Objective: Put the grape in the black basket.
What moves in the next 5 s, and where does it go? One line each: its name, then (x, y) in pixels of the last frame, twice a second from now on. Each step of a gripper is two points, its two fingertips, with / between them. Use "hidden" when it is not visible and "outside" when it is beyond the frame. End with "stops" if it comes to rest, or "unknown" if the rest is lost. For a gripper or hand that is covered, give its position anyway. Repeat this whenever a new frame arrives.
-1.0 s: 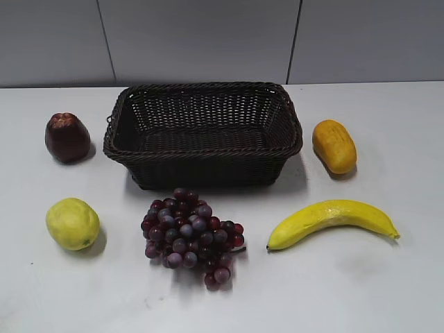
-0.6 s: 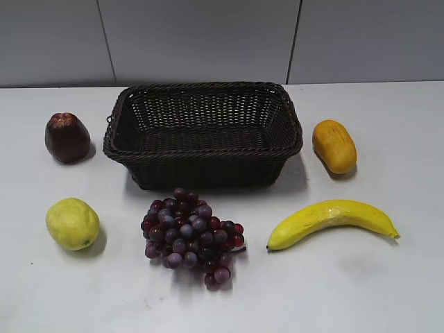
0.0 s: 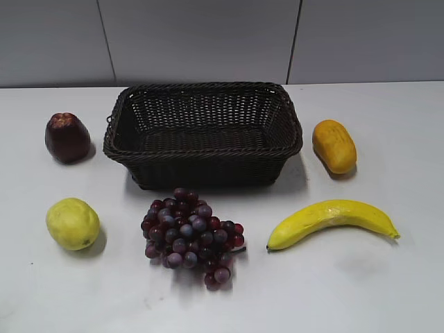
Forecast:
bunch of purple grapes: (192, 235) (192, 235) (192, 235) (192, 237) (193, 239) (196, 241) (202, 242) (192, 173) (185, 87) (206, 116) (191, 138)
robot's right gripper: outside outside (310, 166)/(350, 152) (198, 234)/(237, 203) (163, 247)/(200, 220) (168, 261)/(201, 236) (178, 260)/(197, 244) (161, 177)/(184, 160) (161, 64)/(183, 49) (187, 95)/(204, 84) (176, 115)/(206, 98)

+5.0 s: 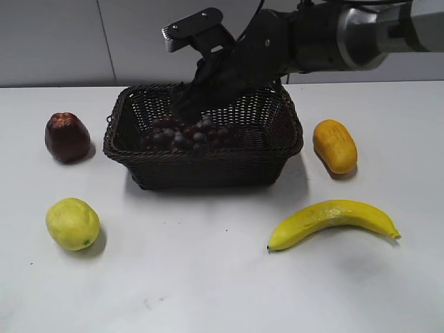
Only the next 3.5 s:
robot's right gripper: (176, 115)/(206, 98) (219, 70)/(254, 60) (378, 68)/(420, 62) outside outside outside outside outside

